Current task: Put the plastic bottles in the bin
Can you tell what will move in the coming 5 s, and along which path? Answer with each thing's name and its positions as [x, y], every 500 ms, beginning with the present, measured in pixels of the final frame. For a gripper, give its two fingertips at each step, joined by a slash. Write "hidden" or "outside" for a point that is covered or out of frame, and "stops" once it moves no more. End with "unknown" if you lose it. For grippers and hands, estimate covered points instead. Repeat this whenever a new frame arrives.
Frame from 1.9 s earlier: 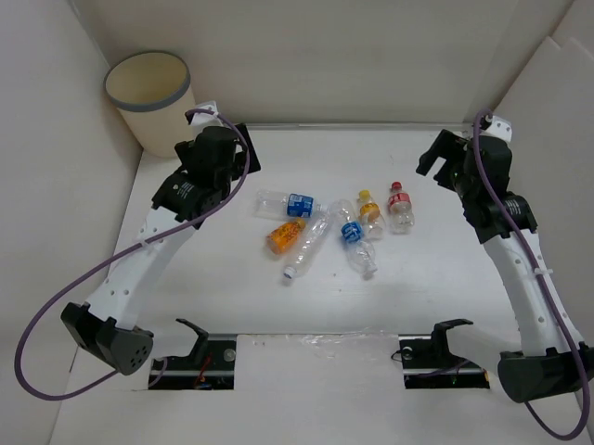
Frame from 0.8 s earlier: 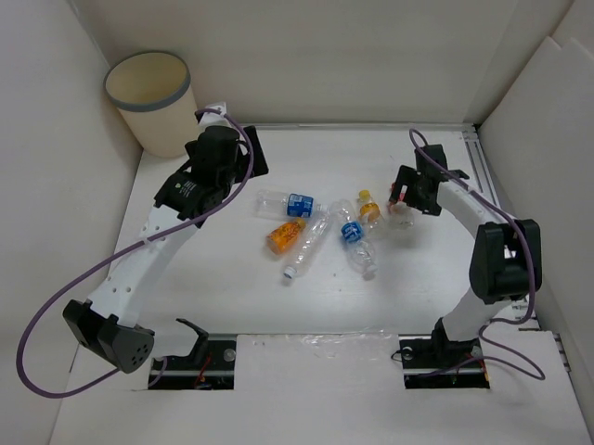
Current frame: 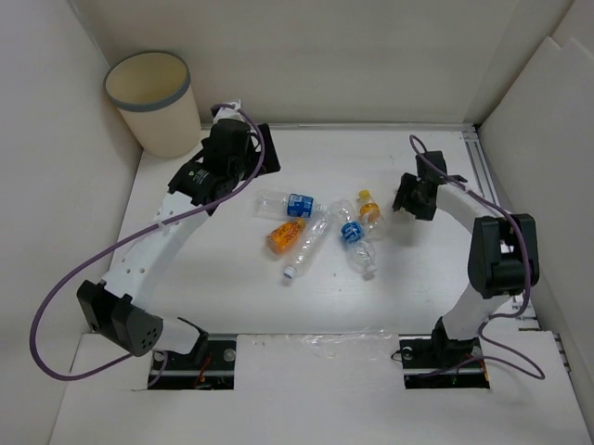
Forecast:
red-label bottle: [405, 200] [355, 173] [330, 169] [314, 151] [194, 53] hidden hidden hidden hidden hidden hidden
yellow-capped bottle: [370, 215] [370, 215] [370, 215] [370, 215] [370, 215] [370, 215] [370, 215] [370, 215] [372, 214] [379, 211] [372, 174]
robot's left gripper: [239, 165]/[275, 158] [319, 145]/[344, 149] [335, 146]/[351, 150] [316, 128]/[326, 128] [163, 38]/[174, 27] [135, 64]/[144, 52] [110, 72]/[130, 44] [149, 46]/[179, 25] [226, 103]/[258, 91] [262, 132]/[294, 125] [320, 145]/[340, 147]
robot's right gripper: [396, 209]/[416, 216] [350, 183]/[360, 181] [327, 188]/[333, 183] [329, 173]/[341, 169] [348, 179]/[366, 180] [333, 193]/[352, 191] [335, 200]/[359, 202] [357, 195]/[384, 200] [365, 215]/[387, 220] [367, 216]/[385, 220] [370, 176]/[386, 177]

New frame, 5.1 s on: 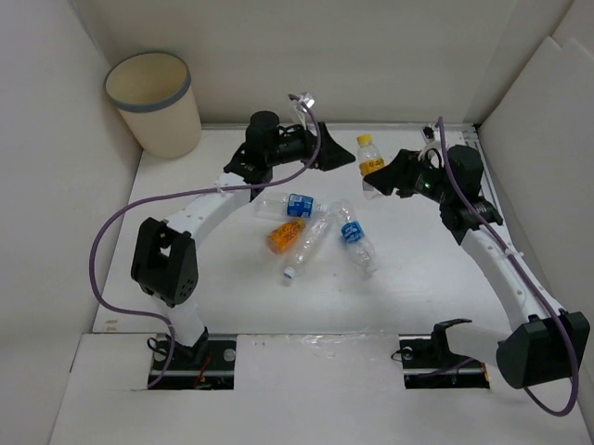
yellow-capped bottle: [370, 167] [363, 167] [362, 166] [250, 94] [161, 46] hidden hidden hidden hidden hidden hidden
slim blue-label bottle: [355, 238] [355, 238] [355, 238] [355, 238] [355, 238] [355, 238] [355, 238] [361, 234] [369, 209] [364, 167] [344, 164]
robot's left gripper: [338, 152]/[355, 157] [362, 160]/[372, 169] [365, 156]/[370, 160] [282, 72]/[291, 69] [139, 50]/[148, 38] [129, 80]/[148, 54] [151, 56]/[177, 32] [237, 108]/[268, 96] [306, 128]/[331, 128] [345, 139]/[357, 146] [351, 141]/[357, 144]
robot's right gripper: [366, 176]/[379, 175] [358, 177]/[368, 174] [355, 178]/[367, 173] [366, 179]/[384, 176] [356, 188]/[376, 185] [348, 197]/[372, 195] [342, 226]/[370, 225] [351, 244]/[360, 244] [368, 209]/[381, 211] [349, 180]/[357, 179] [327, 180]/[341, 178]

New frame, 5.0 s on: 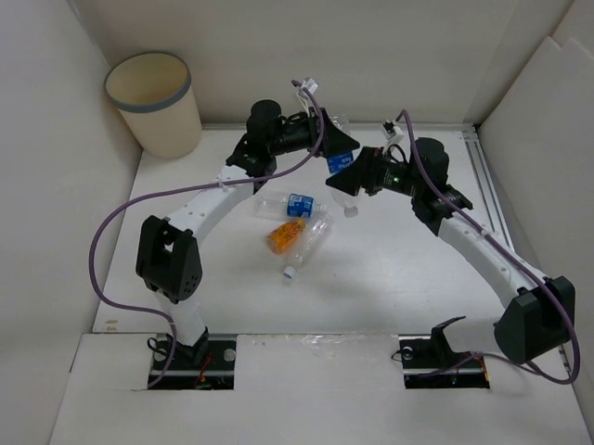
slim blue-label bottle: [343, 164] hidden hidden hidden hidden hidden [160, 104] stops
clear unlabelled bottle: [308, 245] [308, 245] [308, 245] [308, 245] [308, 244] [310, 246] [318, 251] [341, 243] [372, 204] [361, 188] [345, 163]
robot's left gripper: [349, 140]/[357, 142] [185, 31]/[196, 20] [100, 42]/[110, 24] [98, 82]/[116, 54] [105, 17]/outside [180, 42]/[220, 36] [227, 82]/[264, 78] [242, 94]/[278, 91] [324, 155]/[335, 164] [354, 169]/[358, 182] [372, 172]/[372, 175]
robot's right gripper: [327, 180]/[341, 177] [356, 180]/[375, 183] [346, 196]/[368, 196] [328, 212]/[354, 209] [310, 221]/[339, 227] [321, 227]/[341, 236] [318, 230]/[340, 241] [339, 236]/[347, 239] [370, 159]/[381, 160] [350, 141]/[355, 138] [339, 142]/[343, 138]

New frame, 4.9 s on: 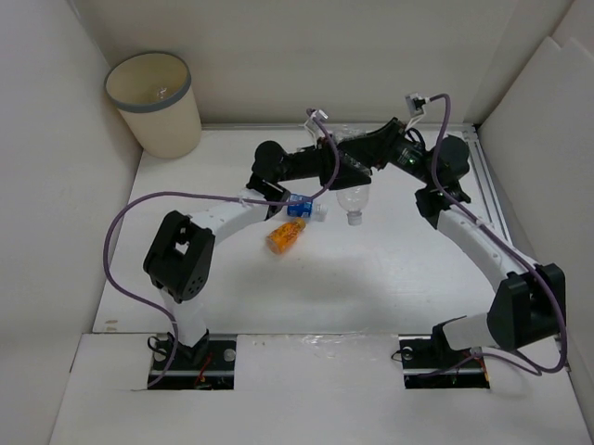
clear unlabelled bottle: [352, 174] [285, 66] [121, 36] [147, 73] [165, 97] hidden hidden [165, 97] [165, 97] [165, 97] hidden
wide blue-label bottle: [290, 205] [290, 205] [290, 205] [290, 205] [290, 205] [290, 205] [289, 197] [329, 156] [333, 133] [314, 127] [225, 41]
robot's left gripper: [372, 173]/[372, 177] [297, 60]/[307, 59] [120, 41]/[129, 27] [105, 77]/[123, 48] [121, 39]/[147, 16] [196, 74]/[226, 60] [211, 100]/[241, 90] [269, 124]/[294, 119] [319, 136]/[336, 138] [323, 124]/[328, 125] [211, 30]/[222, 22]
robot's right gripper: [339, 142]/[342, 139] [398, 118]/[412, 123] [350, 165]/[368, 168] [335, 179]/[357, 176] [310, 171]/[333, 160] [296, 205]/[313, 188] [295, 208]/[310, 196] [341, 178]/[359, 179] [332, 150]/[345, 149] [322, 155]/[332, 153] [345, 170]/[360, 172]

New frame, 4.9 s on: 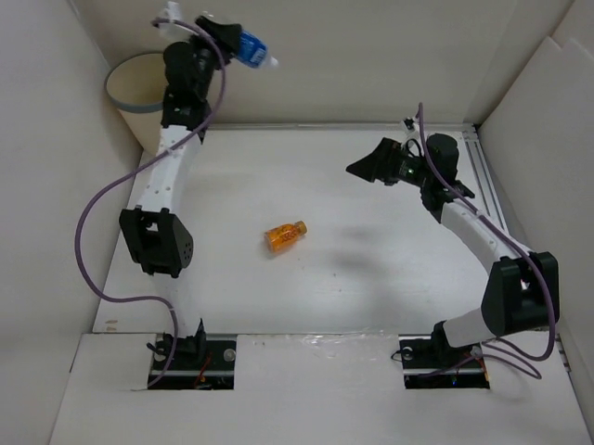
wide blue-label bottle: [236, 41] [131, 45] [145, 84] hidden hidden [148, 94] stops
orange bottle: [285, 235] [285, 235] [285, 235] [285, 235] [285, 235] [287, 235] [303, 227] [342, 161] [332, 159] [325, 156] [319, 133]
robot's left gripper: [226, 34]/[237, 26] [99, 40]/[109, 25] [113, 71]/[133, 45] [138, 24]/[168, 6] [198, 50]/[235, 46] [213, 69]/[248, 65] [230, 111]/[260, 103] [300, 160]/[315, 160] [326, 165]/[327, 172] [334, 172]/[333, 178] [335, 162]/[337, 166]
robot's right gripper: [346, 168]/[361, 170] [324, 203]/[339, 201] [309, 225]/[329, 220] [282, 214]/[311, 220] [280, 218]/[305, 236] [284, 223]/[302, 237] [301, 215]/[318, 224] [333, 151]/[349, 151] [319, 153]/[328, 147] [316, 153]/[323, 145] [316, 151]/[326, 139]

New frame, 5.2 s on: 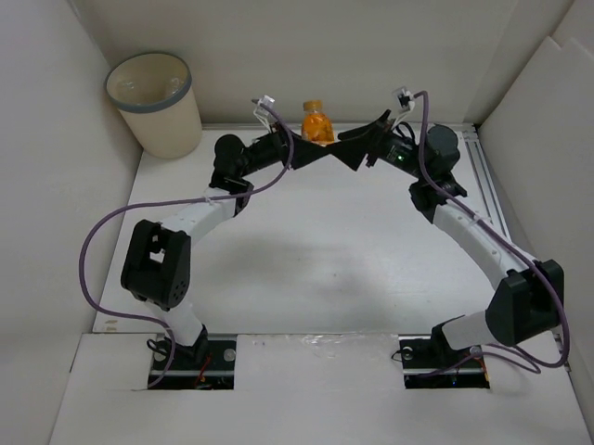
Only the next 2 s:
orange bottle: [316, 125] [227, 73] [135, 54] [146, 95] hidden
robot's left gripper: [325, 145]/[328, 148] [195, 38]/[208, 29] [124, 70]/[139, 49] [126, 68]/[145, 45] [174, 91]/[203, 76]
robot's right gripper: [327, 144]/[338, 134] [355, 145]/[374, 145] [337, 170]/[356, 165] [339, 174]/[360, 169] [351, 162]/[384, 158]

